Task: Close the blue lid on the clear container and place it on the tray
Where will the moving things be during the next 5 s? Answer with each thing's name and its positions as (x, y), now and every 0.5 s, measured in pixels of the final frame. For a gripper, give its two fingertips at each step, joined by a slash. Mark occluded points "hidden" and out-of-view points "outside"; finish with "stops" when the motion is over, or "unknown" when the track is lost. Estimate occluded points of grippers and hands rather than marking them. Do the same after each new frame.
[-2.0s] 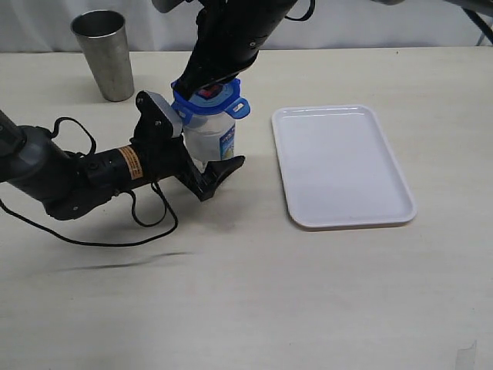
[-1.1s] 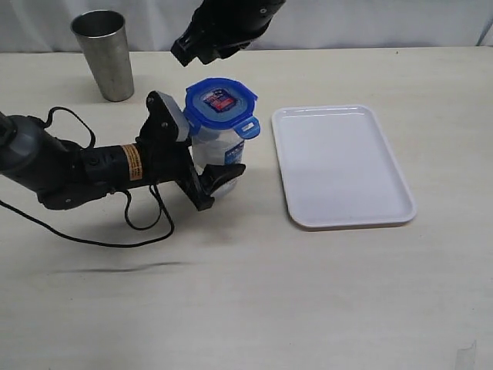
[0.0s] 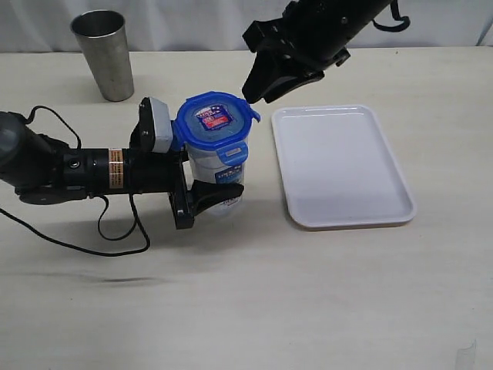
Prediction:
clear container with blue lid: (216, 150) (216, 155) (212, 157) (212, 156) (213, 154) (214, 153) (214, 154) (215, 154) (212, 157) (210, 157) (208, 156)
robot's right gripper: (240, 104)/(259, 104) (230, 132)/(250, 133) (229, 148)/(247, 149) (214, 146)/(229, 149) (210, 152)/(233, 151) (220, 132)/(247, 122) (228, 97)/(245, 76) (240, 160)/(243, 122) (233, 171)/(235, 134) (226, 174)/(223, 136) (219, 170)/(215, 141)

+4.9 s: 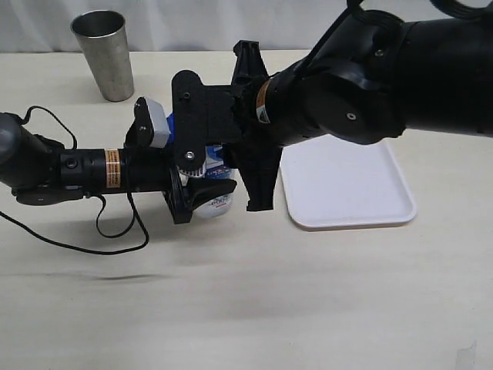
clear container with blue lid: (208, 156) (210, 155) (211, 153) (213, 152) (218, 163) (219, 169) (218, 173) (217, 177) (217, 175) (217, 165) (218, 154)
robot's left gripper: (225, 152)/(239, 188) (220, 147)/(235, 180) (219, 144)/(234, 177) (232, 146)/(243, 187) (237, 147)/(240, 196) (238, 150)/(239, 199) (238, 156)/(237, 205) (239, 159)/(237, 209) (236, 152)/(239, 201) (232, 144)/(242, 188) (231, 143)/(242, 186)
robot's right gripper: (222, 170)/(219, 139) (212, 168)/(209, 139) (212, 158)/(211, 131) (198, 161)/(207, 116) (215, 143)/(224, 107) (212, 157)/(215, 121) (212, 172)/(214, 146) (214, 192)/(216, 169) (216, 160)/(222, 137) (226, 101)/(241, 81) (235, 150)/(238, 147)

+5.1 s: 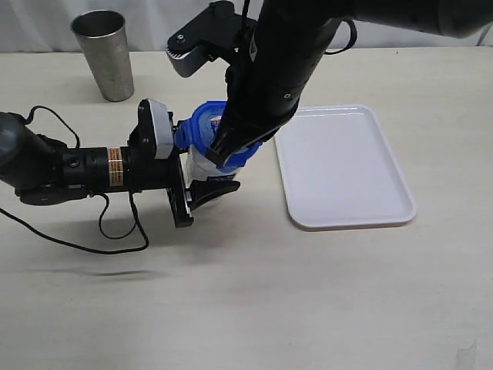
robot's right gripper: (243, 145)/(245, 142) (265, 146)/(268, 143) (290, 139)/(293, 137) (228, 63)/(253, 51) (166, 122)/(198, 99) (173, 131)/(201, 108) (184, 138)/(209, 116) (190, 145)/(213, 122) (201, 143)/(222, 118) (211, 85)/(239, 59) outside

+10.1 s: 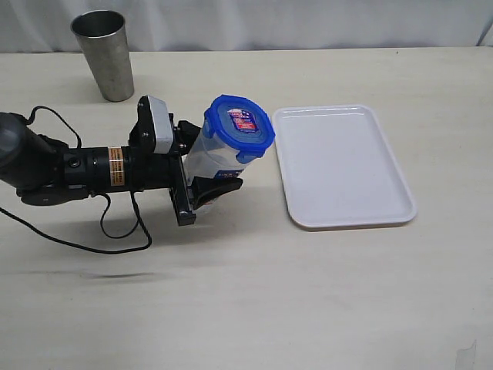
clear container with blue lid: (225, 148) (225, 148) (227, 144) (239, 121) (271, 83) (279, 83) (332, 112) (371, 109) (384, 91) (364, 98) (355, 110)
robot's left gripper: (231, 142)/(243, 182) (231, 142)/(243, 182) (231, 142)/(243, 182) (243, 114)/(259, 152) (271, 66)/(275, 112) (294, 62)/(268, 102) (335, 77)/(304, 113) (386, 89)/(391, 139) (392, 82)/(418, 118) (363, 91)/(394, 113) (353, 103)/(384, 124)

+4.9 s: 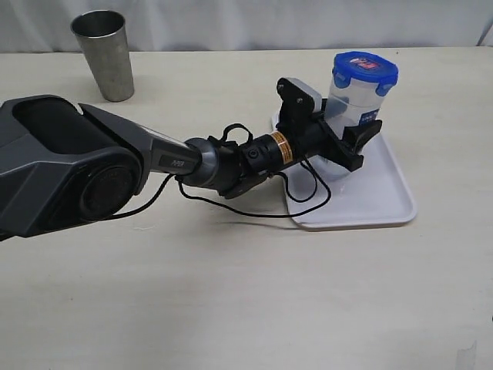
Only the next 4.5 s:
clear container with blue lid: (355, 109) (354, 113) (352, 117) stops
robot's left gripper: (354, 101)/(385, 122) (351, 98)/(388, 124) (352, 109)/(380, 146) (340, 116)/(362, 152) (323, 132)/(340, 167) (309, 126)/(310, 128) (274, 93)/(274, 93) (234, 77)/(234, 77) (120, 50)/(120, 50) (33, 29)/(33, 29)

